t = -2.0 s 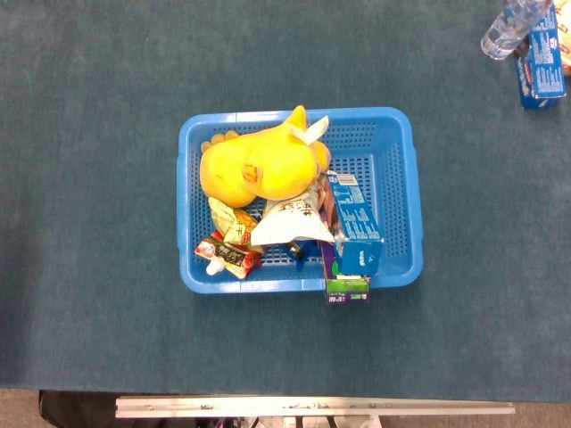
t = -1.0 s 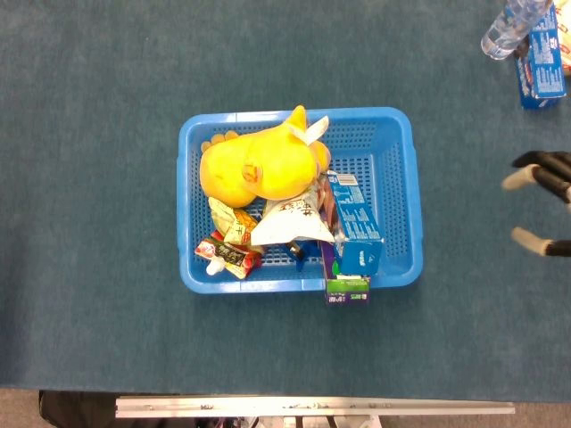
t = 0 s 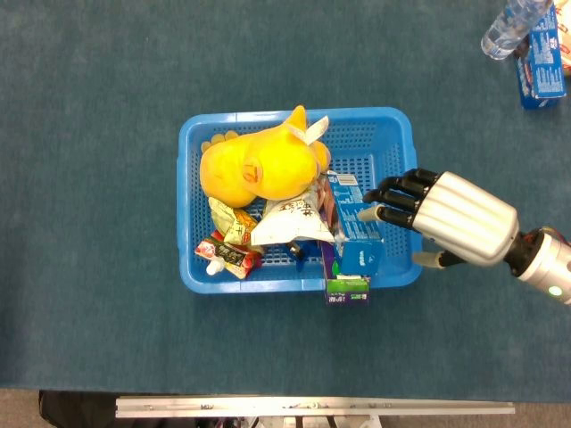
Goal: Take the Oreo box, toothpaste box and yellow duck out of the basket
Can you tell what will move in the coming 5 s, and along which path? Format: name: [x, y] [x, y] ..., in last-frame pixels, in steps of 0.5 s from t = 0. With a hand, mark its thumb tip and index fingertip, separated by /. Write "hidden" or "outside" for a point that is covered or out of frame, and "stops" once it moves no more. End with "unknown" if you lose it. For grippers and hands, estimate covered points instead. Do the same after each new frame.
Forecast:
blue and pink Oreo box: [352, 223] [352, 223] [350, 223] [349, 223] [356, 220] [353, 213] [348, 193] [352, 186] [372, 210] [400, 191] [424, 200]
five-fingered robot hand: [414, 258]/[360, 217] [397, 251]/[335, 212] [378, 254]/[304, 216] [374, 256]/[303, 220] [381, 249]/[340, 226] [383, 241]/[344, 216] [383, 226]/[342, 201] [397, 218]/[355, 192] [425, 214]/[392, 194] [451, 210]/[422, 185] [460, 221]/[428, 206]

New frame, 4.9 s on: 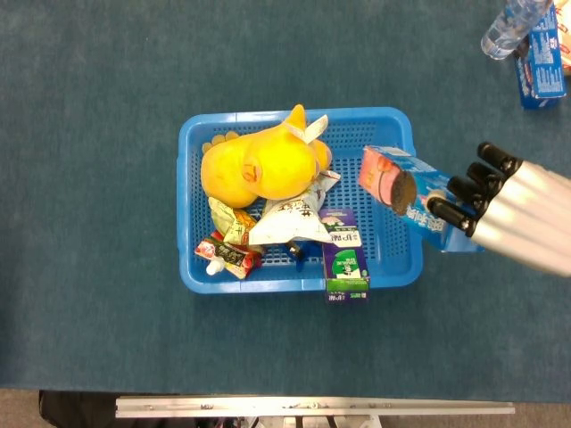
blue and pink Oreo box: [420, 199] [444, 206] [492, 218] [455, 255] [425, 302] stops
five-fingered robot hand: [459, 219]/[427, 203] [470, 226]/[436, 213] [499, 235]/[467, 217] [505, 250]/[455, 212] [497, 262]/[443, 221] [457, 284]/[403, 254] [426, 294]/[370, 267] [415, 292]/[363, 252] [404, 298]/[362, 247] [383, 304]/[348, 251] [374, 302]/[345, 253]

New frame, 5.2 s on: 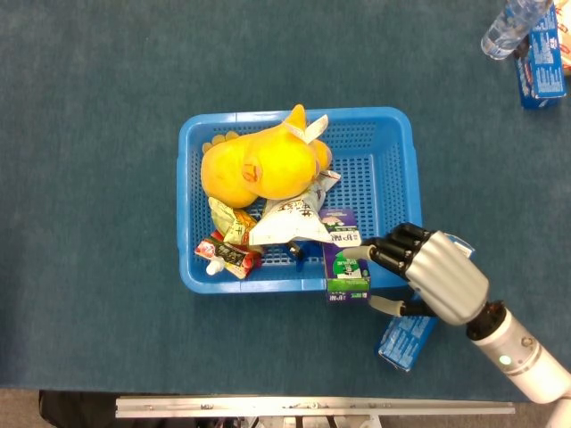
purple toothpaste box: [344, 255] [344, 255] [349, 246] [352, 229] [367, 202] [430, 183] [507, 184] [509, 206] [476, 201] [466, 169] [467, 169]
white snack bag: [294, 209] [294, 209] [295, 205] [293, 196] [294, 211] stops
five-fingered robot hand: [370, 300]/[344, 253] [360, 300]/[337, 256] [364, 290]/[362, 260] [365, 276]/[366, 245] [383, 258]/[383, 227] [443, 243]/[435, 211] [512, 243]/[498, 209] [545, 243]/[515, 195] [526, 240]/[483, 181] [452, 235]/[406, 183] [387, 216]/[339, 171]

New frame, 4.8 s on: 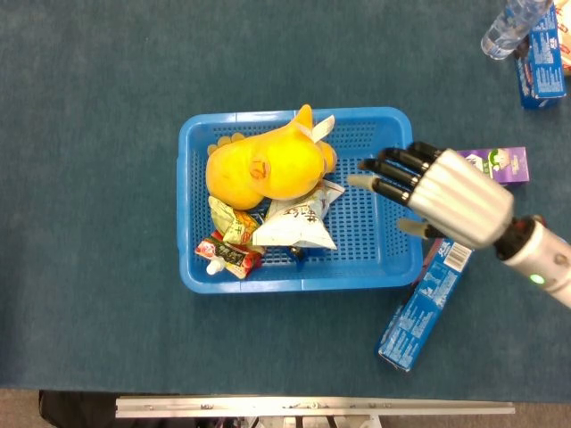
yellow plush duck: [270, 164] [270, 164] [270, 164] [270, 164] [270, 164] [273, 163] [277, 157] [276, 146] [278, 136] [305, 131] [368, 137]
five-fingered robot hand: [399, 224]/[349, 180] [371, 205]/[324, 158] [346, 196]/[302, 151] [322, 189]/[277, 143] [312, 189]/[267, 141] [313, 187]/[278, 144] [319, 182]/[292, 145] [321, 177]/[294, 140] [328, 170]/[299, 134] [353, 169]/[324, 134] [394, 179]/[366, 149]

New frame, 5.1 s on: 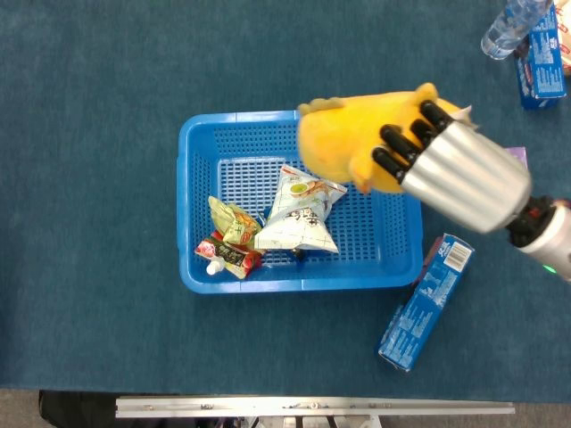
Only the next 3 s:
yellow plush duck: [385, 139] [451, 122] [549, 123] [528, 106] [469, 70] [459, 70] [459, 70]
five-fingered robot hand: [404, 183]/[376, 153] [457, 172]/[426, 145] [531, 160]/[501, 134] [527, 159]/[490, 105] [512, 166]/[459, 104] [553, 214]/[501, 156] outside

